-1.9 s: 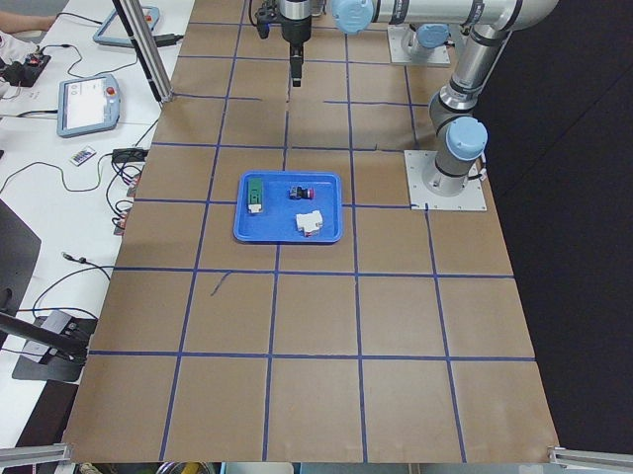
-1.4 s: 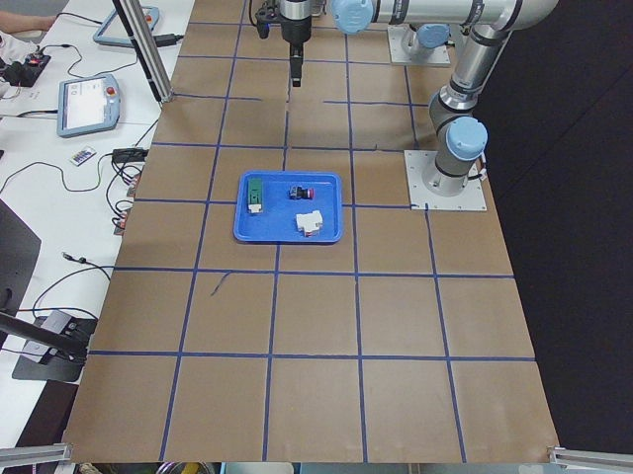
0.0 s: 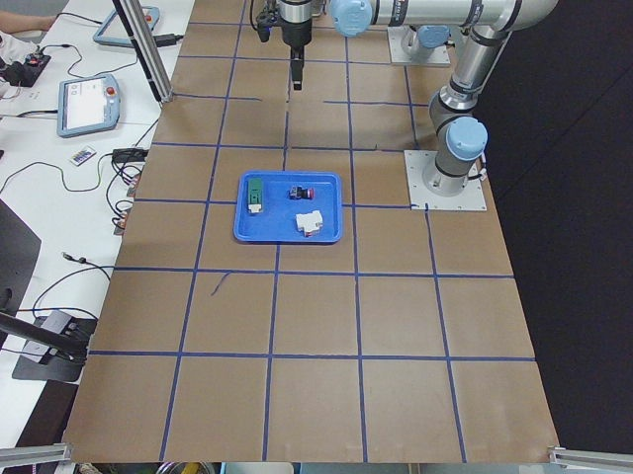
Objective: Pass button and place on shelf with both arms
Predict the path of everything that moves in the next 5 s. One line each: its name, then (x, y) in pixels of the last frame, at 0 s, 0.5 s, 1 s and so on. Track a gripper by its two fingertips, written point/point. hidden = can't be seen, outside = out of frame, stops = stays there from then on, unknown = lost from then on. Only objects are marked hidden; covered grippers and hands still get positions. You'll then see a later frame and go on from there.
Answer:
robot's left gripper: (298, 92)/(298, 73) (296, 96)/(297, 76) (298, 149)/(301, 126) (295, 193)/(298, 171) (300, 202)/(302, 180) (306, 204)/(308, 182) (309, 208)/(310, 187) (309, 203)/(310, 195) (308, 189)/(309, 181) (303, 121)/(302, 112) (301, 46)/(299, 36)

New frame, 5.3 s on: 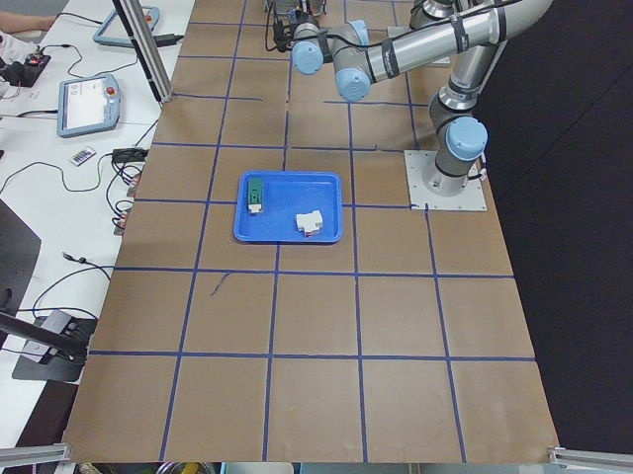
robot's left gripper: (308, 15)/(306, 4) outside (311, 1)/outside (310, 1)/outside (310, 0)/outside (309, 1)/outside (308, 1)/outside outside (304, 35)/(306, 25) (301, 61)/(305, 53) (302, 53)/(308, 48)

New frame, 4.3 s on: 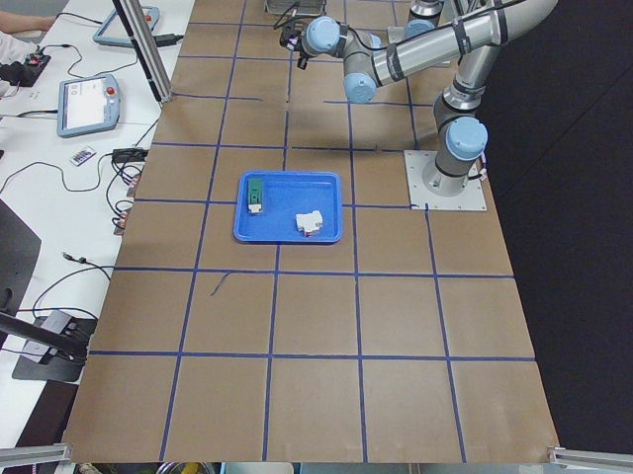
black push button with red cap: (302, 59) (303, 51) (304, 42) (311, 38) (318, 35) (325, 32) (327, 29) (325, 26) stops
robot's left gripper: (300, 58)/(303, 49) (303, 56)/(308, 50) (300, 52)/(307, 48) (307, 50)/(315, 46) (319, 52)/(327, 49) (321, 45)/(330, 43) (321, 42)/(329, 41) (319, 37)/(328, 36) stops
robot's right gripper: outside outside outside outside outside outside/(303, 2) outside/(310, 14) (313, 6)/(319, 22) (313, 5)/(316, 24) stops

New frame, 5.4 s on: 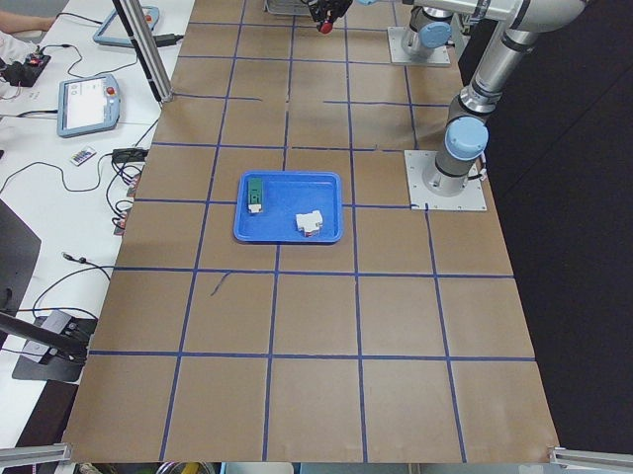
robot's left gripper: (318, 35)/(326, 33) (317, 34)/(326, 32) (316, 34)/(325, 32) (313, 32)/(328, 29) (308, 30)/(333, 25) (295, 33)/(319, 25) (284, 68)/(302, 51) (286, 86)/(294, 65) (293, 87)/(298, 68) (302, 89)/(307, 71) (302, 89)/(306, 71)
robot's right gripper: (316, 13)/(316, 26) (316, 14)/(317, 25) (316, 16)/(317, 25) (316, 18)/(317, 25) (315, 17)/(315, 24) (309, 19)/(309, 23) outside outside outside outside outside

